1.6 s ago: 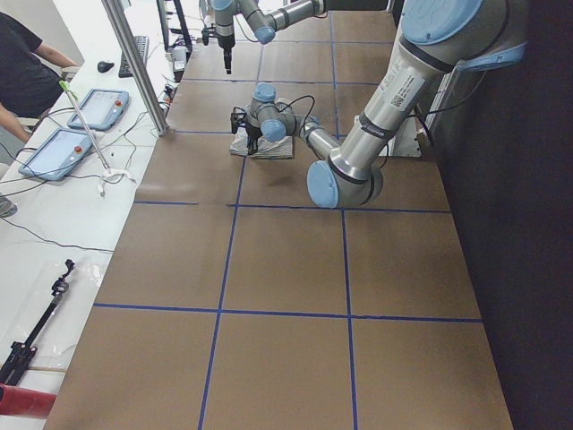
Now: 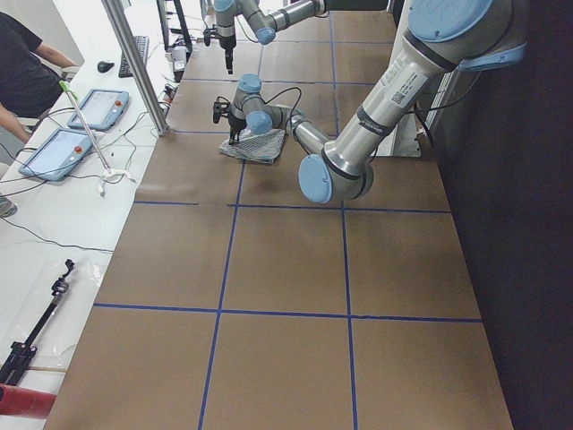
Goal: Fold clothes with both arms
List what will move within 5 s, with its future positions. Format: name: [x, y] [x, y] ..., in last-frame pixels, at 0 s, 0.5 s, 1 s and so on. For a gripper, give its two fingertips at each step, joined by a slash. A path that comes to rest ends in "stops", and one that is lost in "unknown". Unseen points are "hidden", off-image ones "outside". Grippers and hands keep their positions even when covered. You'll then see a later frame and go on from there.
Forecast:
robot's left gripper: [232, 145]/[232, 144] [228, 149]/[228, 140] [223, 149]/[223, 132] [220, 148]/[221, 131] [216, 155]/[218, 137] [217, 160]/[220, 142] stops
robot's right gripper: [231, 75]/[232, 63] [231, 74]/[231, 63] [230, 78]/[231, 68] [235, 93]/[237, 83] [244, 109]/[245, 101] [247, 119]/[248, 112] [249, 123]/[250, 116] [250, 123]/[250, 119] [248, 119]/[248, 119] [240, 112]/[240, 112] [237, 109]/[238, 102]

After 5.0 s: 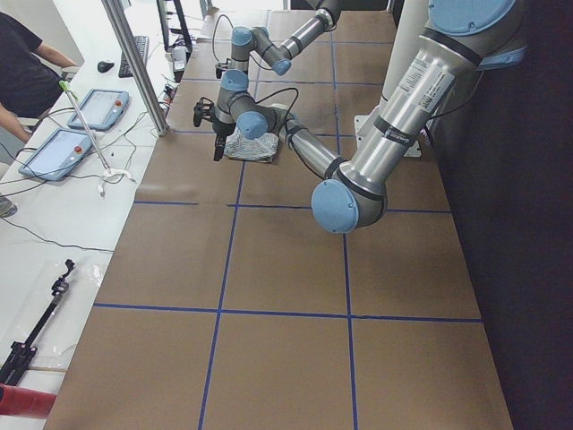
robot's left gripper: [217, 161]/[219, 143] [206, 169]/[212, 150] [200, 224]/[215, 202] [216, 278]/[234, 252] [232, 307]/[247, 278] [244, 320]/[255, 290] [246, 322]/[257, 291] [249, 326]/[259, 294] [255, 328]/[260, 296] stops
robot's right gripper: [238, 111]/[238, 105] [235, 71]/[236, 62] [251, 20]/[249, 12] [274, 7]/outside [277, 8]/[276, 1] [278, 10]/[277, 4] stops

